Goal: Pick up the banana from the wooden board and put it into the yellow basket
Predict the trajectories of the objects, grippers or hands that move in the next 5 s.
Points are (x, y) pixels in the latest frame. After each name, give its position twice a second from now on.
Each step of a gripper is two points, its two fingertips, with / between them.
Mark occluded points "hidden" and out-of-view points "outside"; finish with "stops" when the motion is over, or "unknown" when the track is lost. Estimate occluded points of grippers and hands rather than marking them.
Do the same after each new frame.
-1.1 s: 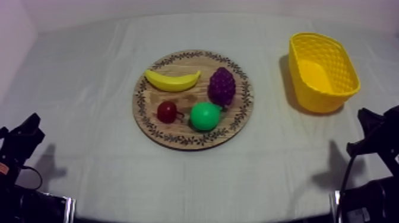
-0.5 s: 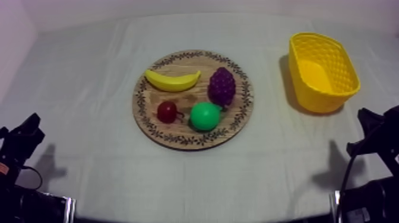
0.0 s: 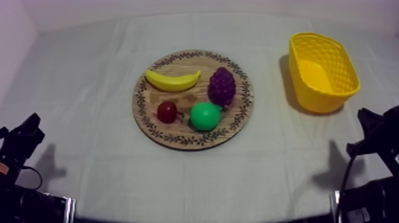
robot's right gripper: (360, 113)/(361, 112) (364, 100)/(365, 99) (376, 36)/(376, 36) outside outside (229, 13)/(229, 12) (189, 50)/(189, 48) (185, 67)/(183, 35) (177, 79)/(173, 44) (168, 90)/(166, 60) (171, 93)/(171, 69)

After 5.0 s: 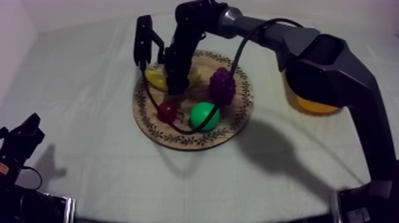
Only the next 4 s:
yellow banana: (173, 82) (177, 72) (210, 40) (278, 9) (336, 16) (334, 46) (320, 79) stops
robot's right gripper: (171, 93)/(171, 69) (175, 88)/(175, 77) (198, 49)/(200, 37) outside (327, 15)/(335, 10) (330, 44)/(337, 38) (329, 45)/(345, 37) (357, 35)/(362, 33) (372, 80)/(372, 80)

